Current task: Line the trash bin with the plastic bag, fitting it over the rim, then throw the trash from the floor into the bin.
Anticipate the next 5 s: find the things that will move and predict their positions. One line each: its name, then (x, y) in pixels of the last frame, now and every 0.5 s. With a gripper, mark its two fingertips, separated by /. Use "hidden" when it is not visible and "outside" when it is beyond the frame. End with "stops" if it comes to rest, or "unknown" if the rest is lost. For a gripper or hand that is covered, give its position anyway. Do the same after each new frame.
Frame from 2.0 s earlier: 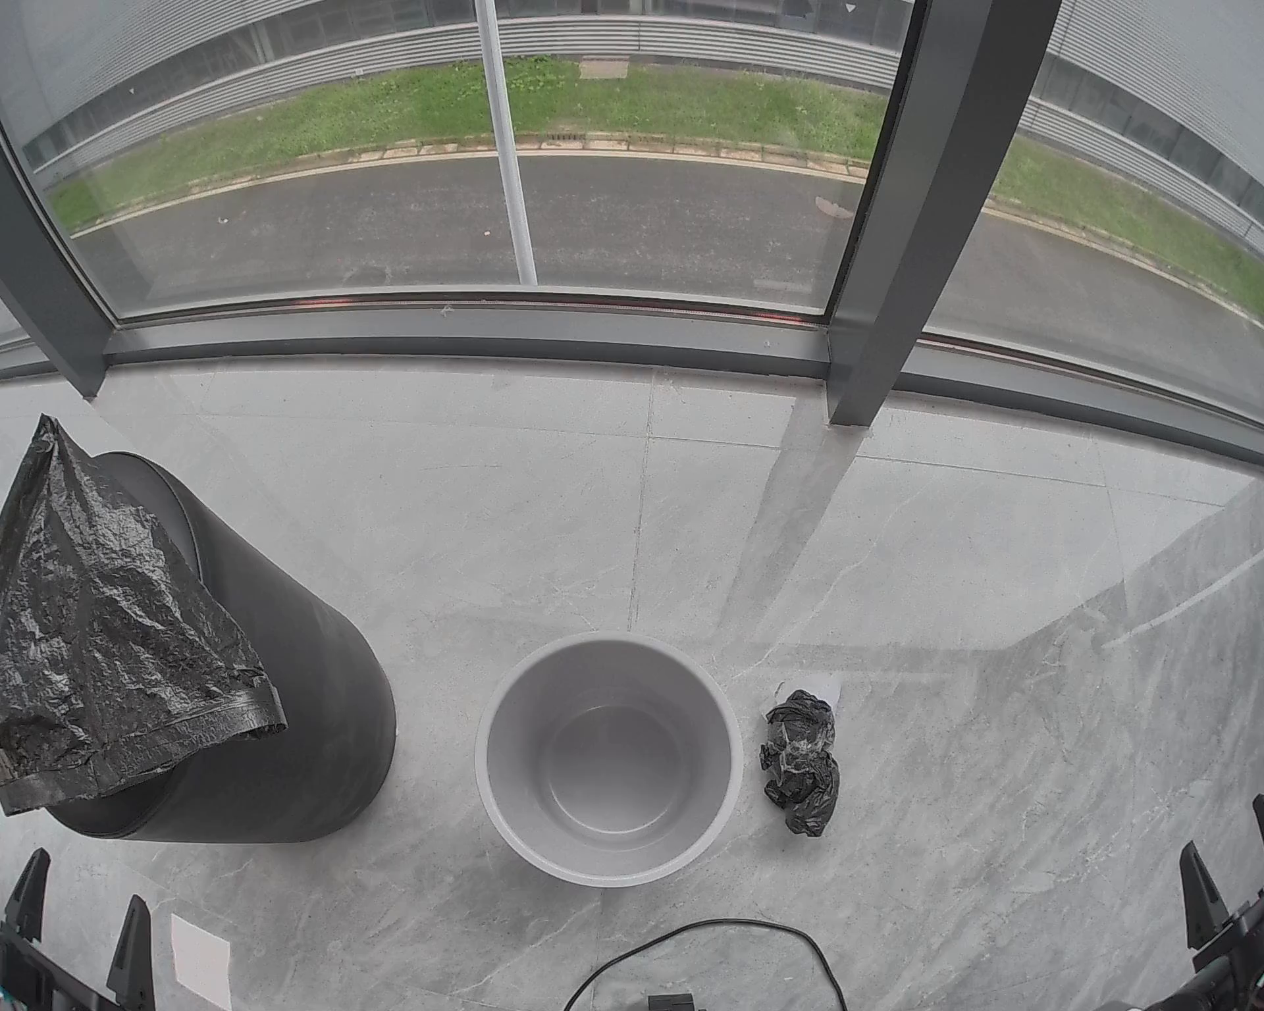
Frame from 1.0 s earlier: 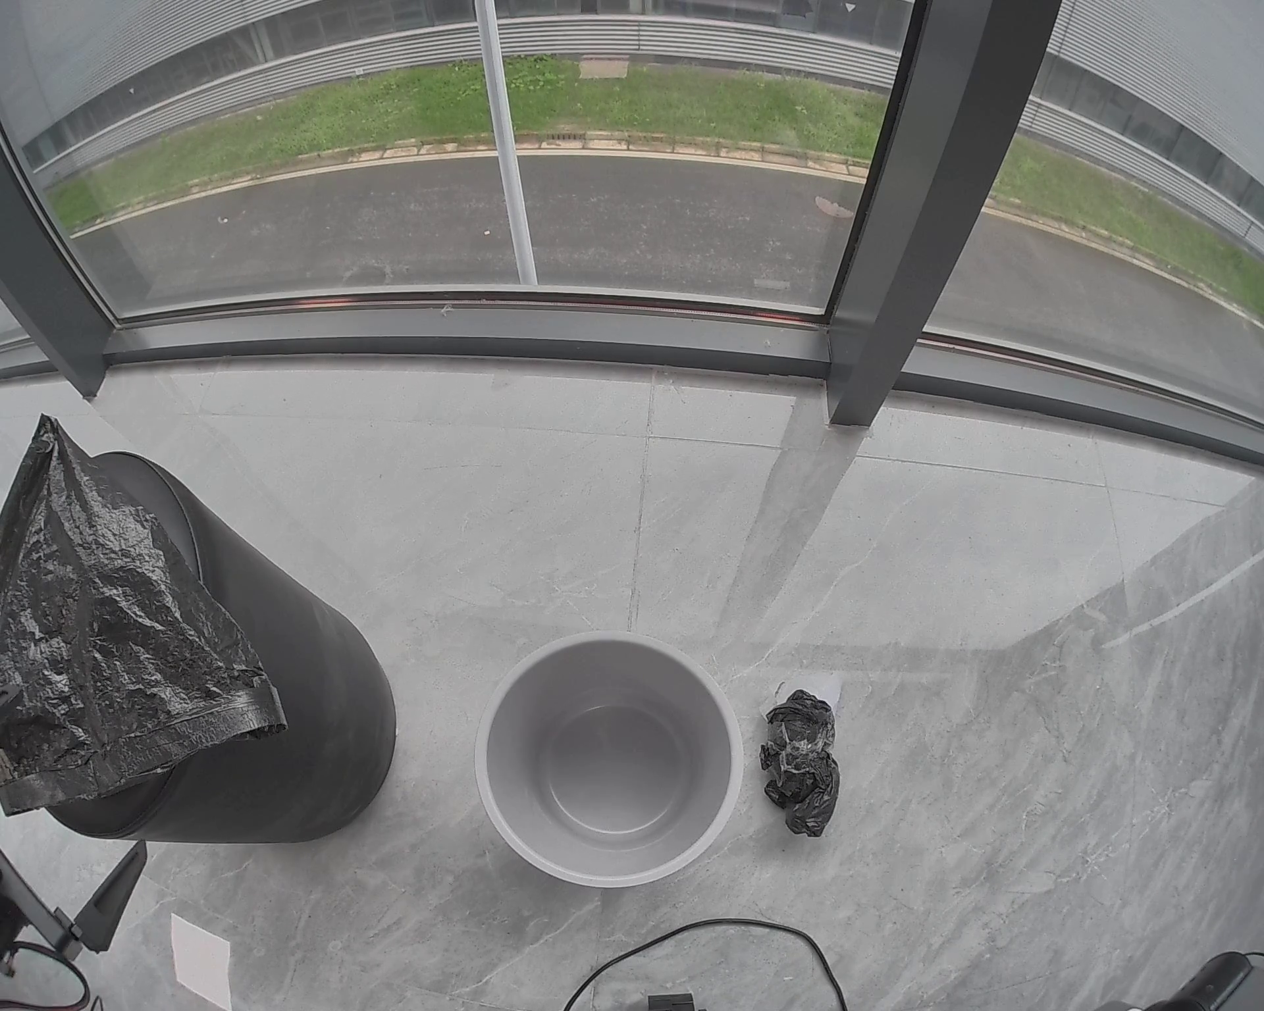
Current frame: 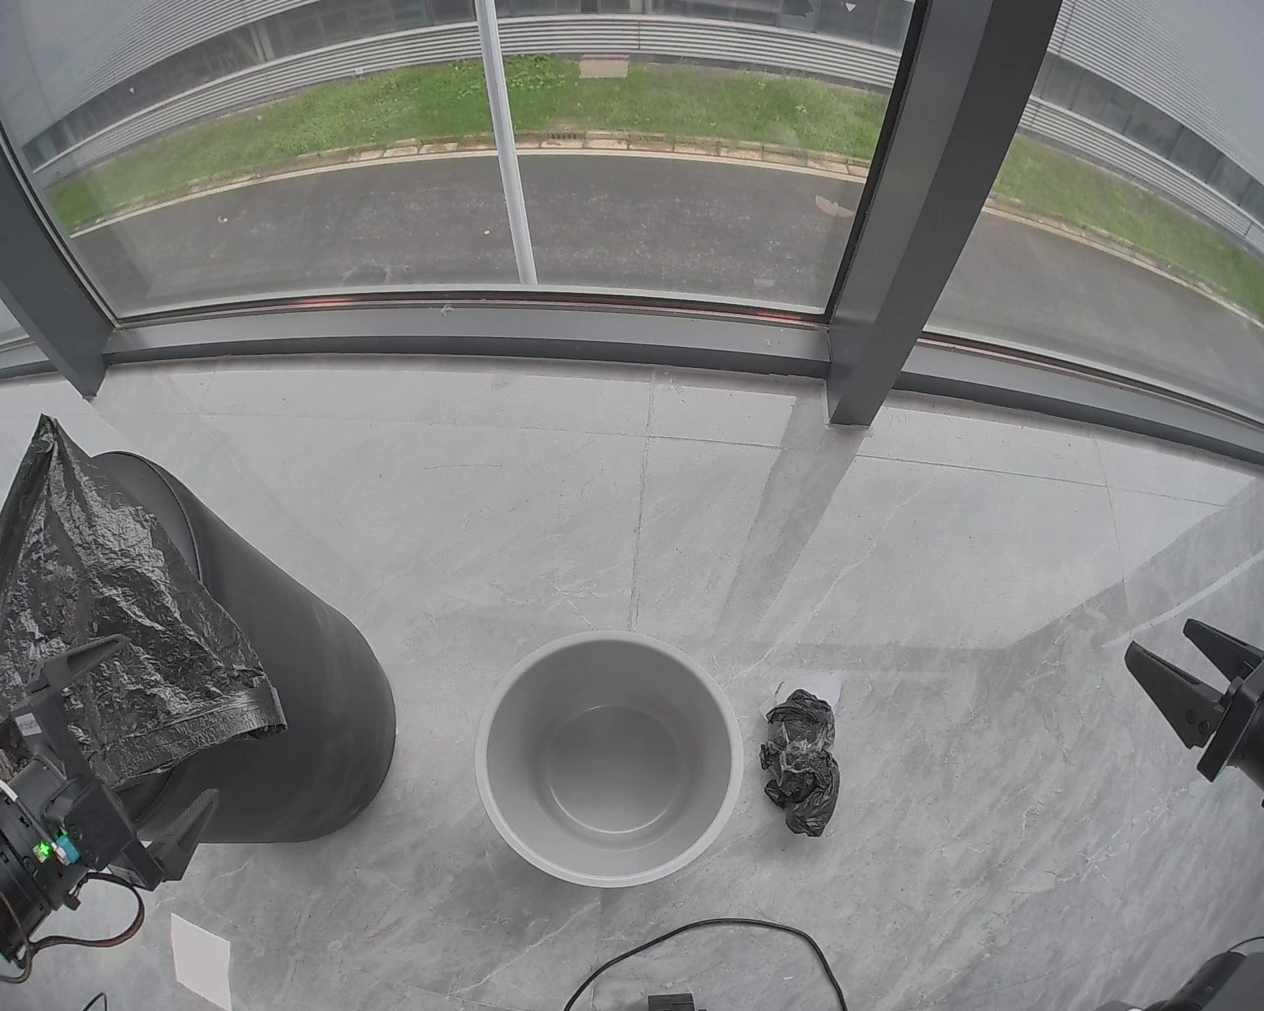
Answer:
black plastic bin liner bag: (111, 636) (111, 636) (111, 636) (111, 636) (109, 633) (102, 618) (100, 608) (165, 570) (301, 446) (320, 387) (324, 379)
robot's left gripper: (138, 652)/(218, 796) (199, 646)/(267, 786) (197, 628)/(263, 761) (212, 600)/(277, 725) (224, 602)/(277, 704) (242, 651)/(246, 656) (200, 507)/(205, 512) (218, 386)/(222, 383) (301, 158)/(302, 148) (331, 52)/(331, 39) (348, 84)/(349, 72)
robot's right gripper: (1138, 650)/(1191, 627) (1134, 656)/(1188, 633) (1137, 656)/(1191, 632) (1135, 667)/(1189, 642) (1136, 667)/(1189, 642) (1136, 672)/(1189, 646) (1152, 638)/(1200, 616) (1111, 514)/(1153, 521) (698, 469)/(830, 474) (478, 627)/(635, 591) (466, 715)/(622, 661)

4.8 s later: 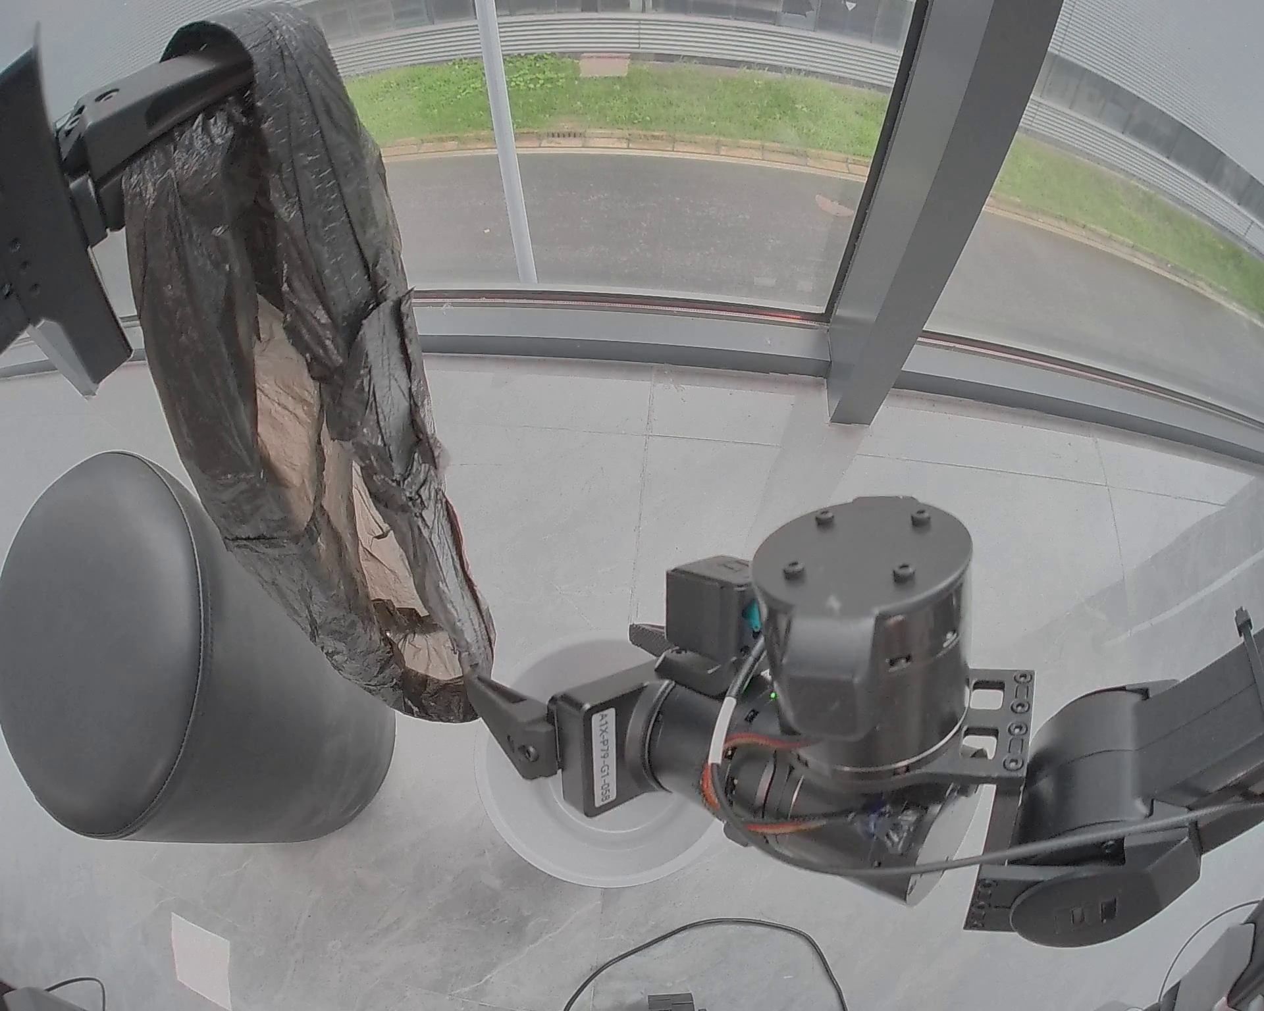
black plastic bin liner bag: (310, 375) (344, 385) (335, 376) (326, 367) (428, 547) (529, 727) (593, 829) (634, 859) (689, 855) (685, 847) (608, 804)
robot's left gripper: (341, 72)/(341, 60) (355, 96)/(355, 84) (343, 93)/(344, 81) (335, 92)/(335, 80) (335, 153)/(335, 141) (419, 583)/(421, 577) (493, 865)/(496, 864) (528, 924)/(531, 923) (569, 894)/(573, 892) (589, 863)/(592, 861) (526, 800)/(528, 797)
robot's right gripper: (476, 681)/(631, 635) (449, 692)/(603, 639) (431, 635)/(573, 598) (480, 629)/(500, 624) (518, 732)/(524, 730) (698, 821)/(703, 819) (733, 810)/(738, 808) (780, 869)/(784, 867) (875, 868)/(879, 866) (828, 832)/(832, 830) (713, 793)/(718, 792)

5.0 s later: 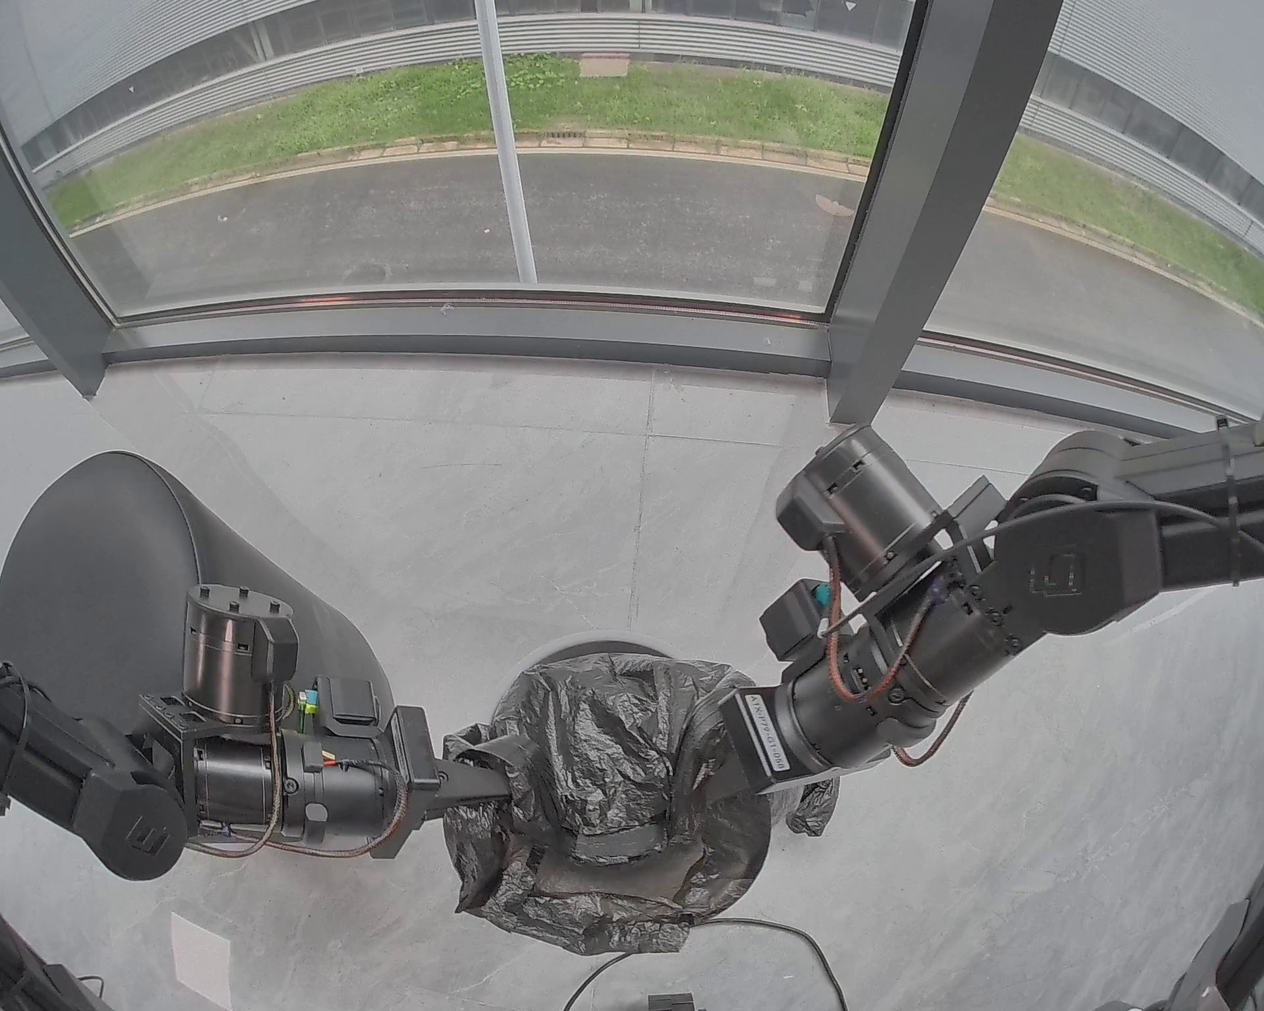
black plastic bin liner bag: (608, 804) (574, 785) (553, 771) (553, 765) (562, 767) (585, 778) (608, 789) stops
robot's left gripper: (526, 800)/(528, 797) (451, 716)/(453, 713) (444, 699)/(446, 695) (451, 667)/(453, 663) (470, 706)/(472, 702) (525, 776)/(527, 773) (563, 800)/(565, 797) (546, 787)/(549, 784) (522, 815)/(574, 751) (522, 814)/(574, 750) (505, 791)/(566, 763)
robot's right gripper: (713, 793)/(718, 792) (644, 772)/(648, 771) (628, 775)/(632, 775) (610, 732)/(614, 732) (644, 785)/(648, 784) (699, 826)/(703, 825) (739, 811)/(743, 810) (738, 800)/(743, 799) (695, 784)/(787, 767) (695, 709)/(795, 681) (686, 744)/(790, 684)

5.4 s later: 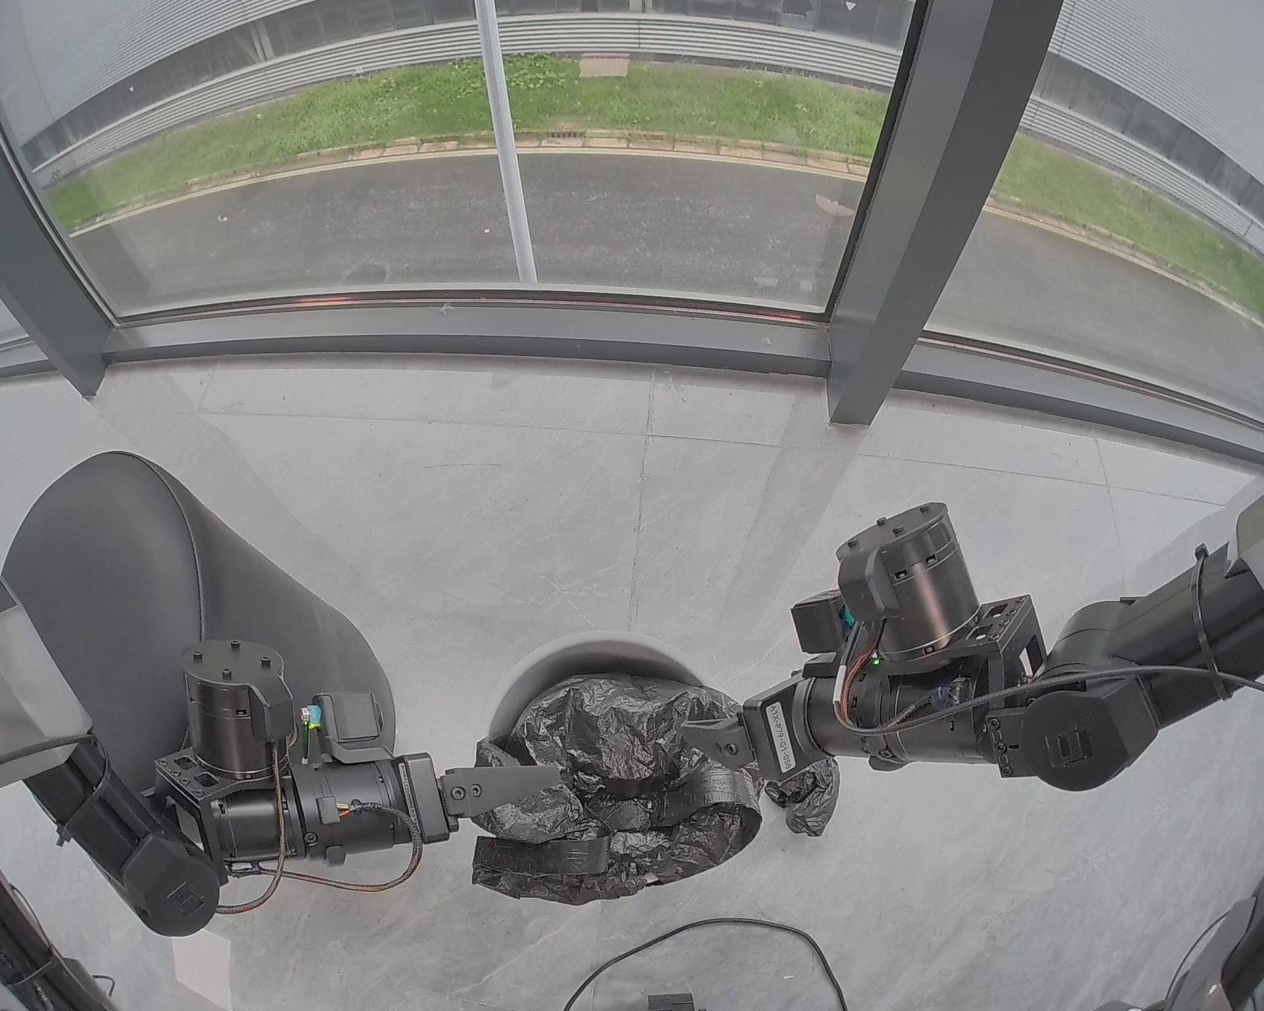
robot's left gripper: (492, 795)/(555, 785) (482, 795)/(545, 789) (473, 785)/(533, 784) (445, 744)/(519, 791) (434, 755)/(516, 844) (439, 756)/(515, 863) (474, 768)/(536, 889) (523, 809)/(575, 934) (539, 843)/(579, 961) (546, 797)/(594, 909) (531, 764)/(578, 873)
robot's right gripper: (692, 728)/(795, 679) (669, 714)/(771, 669) (655, 701)/(759, 657) (658, 634)/(769, 604) (680, 589)/(791, 589) (693, 590)/(801, 596) (692, 588)/(800, 595) (693, 584)/(801, 595) (696, 590)/(805, 601) (695, 583)/(803, 598) (690, 579)/(799, 595)

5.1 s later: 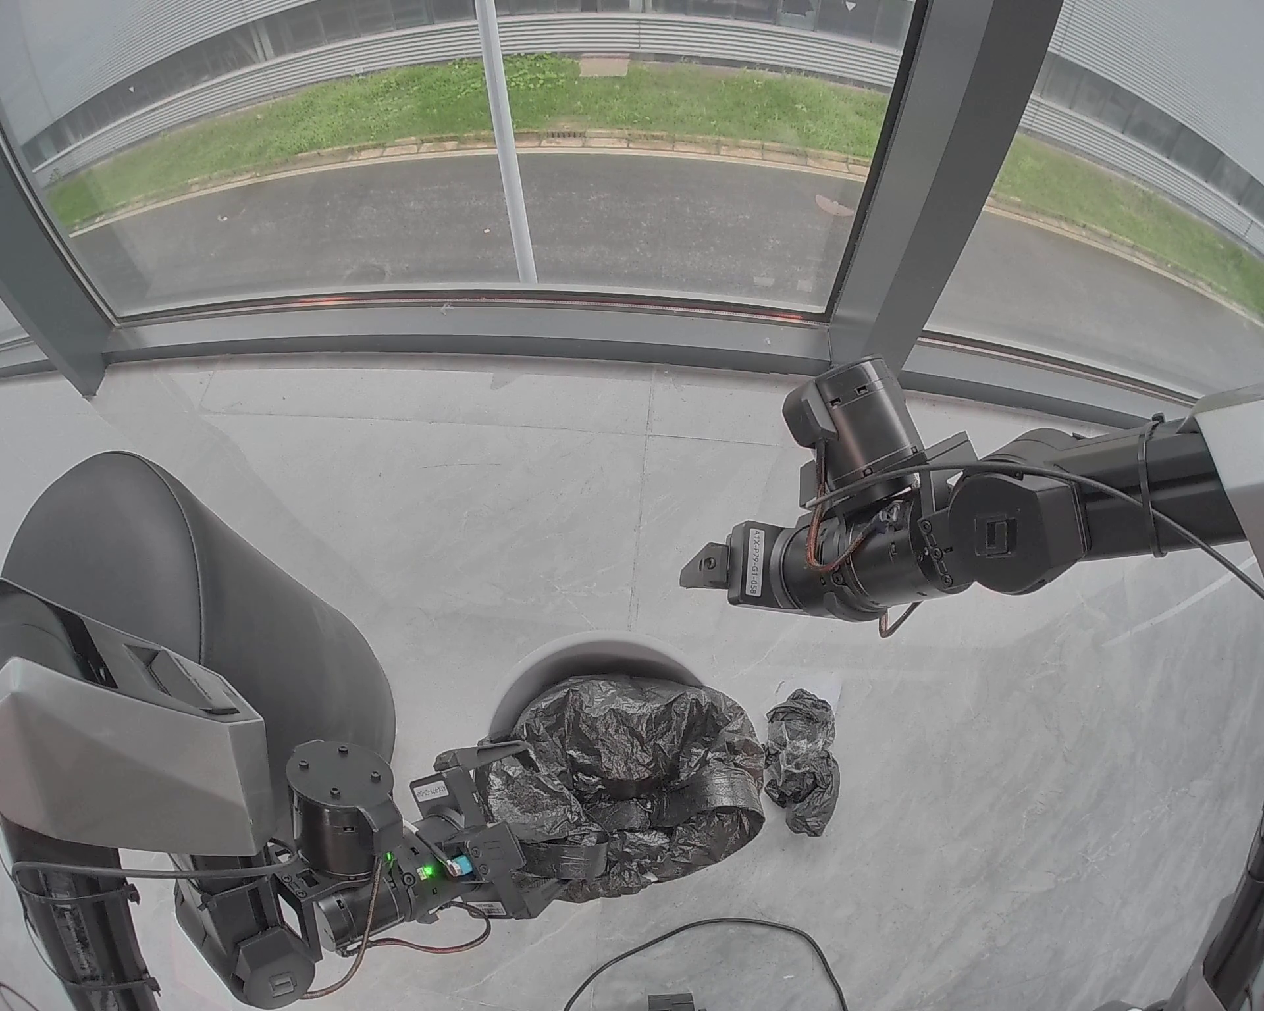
black plastic bin liner bag: (618, 788) (618, 788) (618, 788) (621, 777) (586, 761) (578, 760) stops
robot's left gripper: (526, 763)/(573, 872) (524, 753)/(574, 861) (551, 810)/(554, 815) (541, 738)/(545, 742) (419, 638)/(424, 639) (413, 650)/(418, 650) (439, 667)/(443, 667) (451, 679)/(455, 679) (481, 655)/(485, 655) (492, 639)/(496, 639) (497, 641)/(501, 641)
robot's right gripper: (690, 579)/(799, 596) (689, 576)/(798, 595) (688, 571)/(798, 592) (677, 596)/(792, 609) (600, 689)/(728, 664) (557, 695)/(682, 661) (537, 745)/(655, 701) (535, 782)/(643, 728) (539, 817)/(632, 745) (571, 821)/(656, 753) (563, 804)/(646, 735)

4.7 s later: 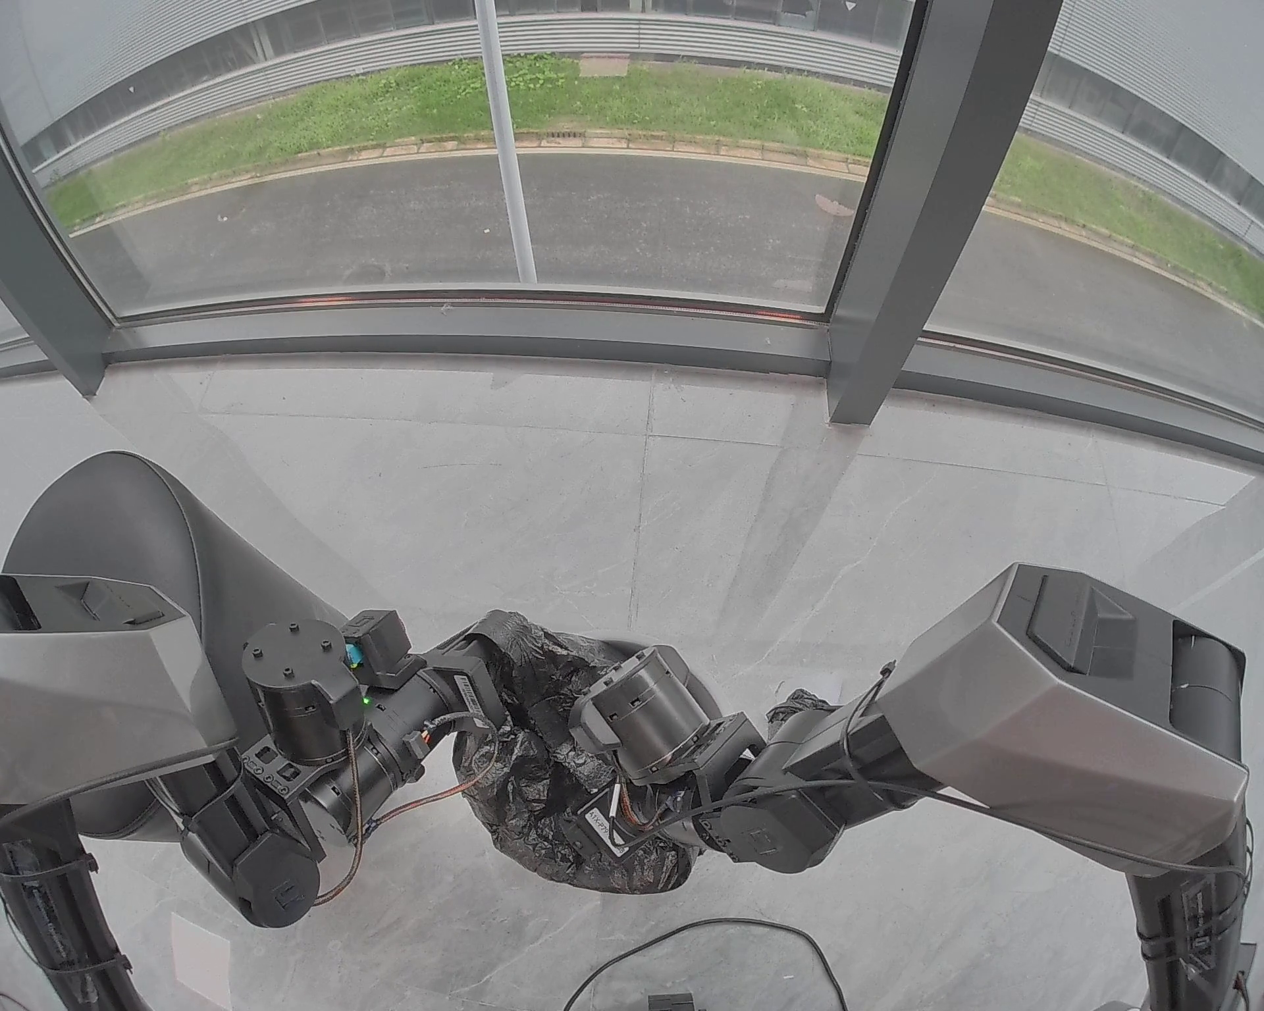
black plastic bin liner bag: (579, 758) (576, 756) (575, 756) (576, 756) (578, 758) (579, 758) (577, 758) (579, 757) (593, 754) (611, 752) (621, 753)
robot's right gripper: (569, 818)/(653, 751) (573, 796)/(636, 744) (610, 770)/(614, 767) (653, 769)/(657, 765) (578, 853)/(662, 773) (627, 839)/(700, 755) (630, 840)/(695, 757) (666, 802)/(669, 799) (719, 776)/(722, 773) (776, 754)/(780, 751) (804, 767)/(808, 765)

